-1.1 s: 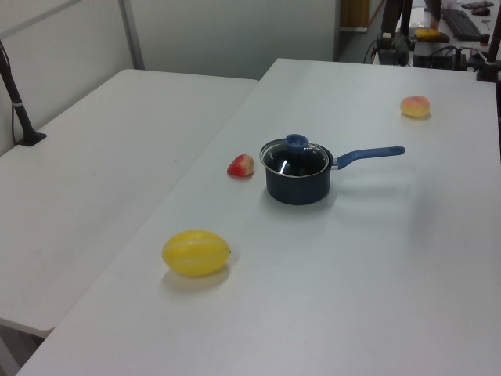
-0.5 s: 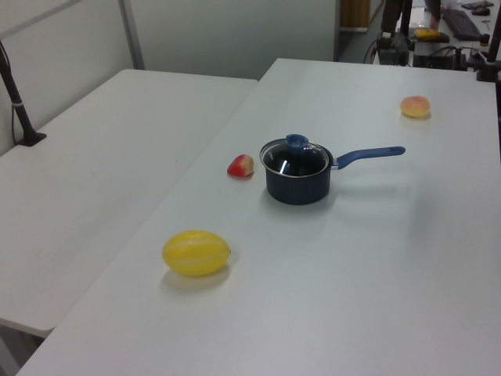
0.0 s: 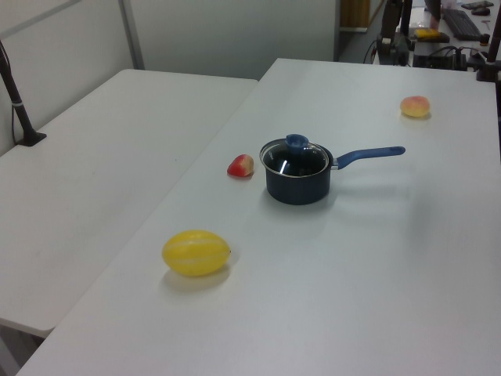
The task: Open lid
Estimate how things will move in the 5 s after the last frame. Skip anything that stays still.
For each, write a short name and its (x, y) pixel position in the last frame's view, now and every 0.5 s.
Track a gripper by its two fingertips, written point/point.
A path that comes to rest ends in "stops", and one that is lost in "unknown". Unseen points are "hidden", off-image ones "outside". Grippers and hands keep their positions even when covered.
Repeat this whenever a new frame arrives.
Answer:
glass lid with blue knob: (294, 157) (294, 157) (294, 157) (294, 157) (294, 157) (294, 157) (292, 158) (291, 159) (292, 154) (306, 134) (351, 106)
gripper: (391, 44)/(386, 57) (370, 67)/(365, 81) (339, 79)/(329, 94) (319, 102)/(307, 117) (305, 129)/(293, 146) (303, 135)/(290, 155) (297, 144)/(289, 157) (297, 144)/(289, 157) (296, 141)/(288, 153) (308, 122)/(301, 135) (348, 87)/(345, 101)

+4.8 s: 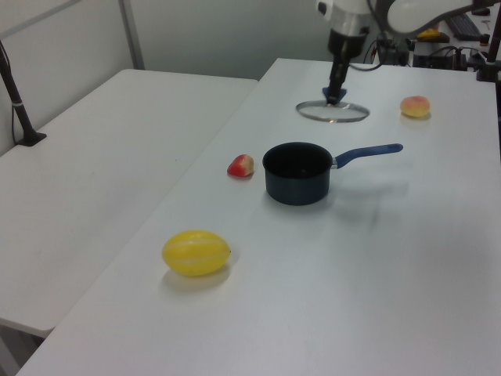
glass lid with blue knob: (333, 108) (390, 101) (431, 126) (440, 164) (419, 189) (409, 196) (403, 198) stops
gripper: (334, 95)/(329, 109) (388, 83)/(388, 98) (431, 110)/(435, 125) (432, 150)/(441, 166) (412, 176)/(416, 193) (401, 180)/(403, 198) (402, 176)/(404, 203) (398, 156)/(398, 185) (401, 99)/(397, 123) (407, 41)/(392, 51) (384, 49)/(376, 61)

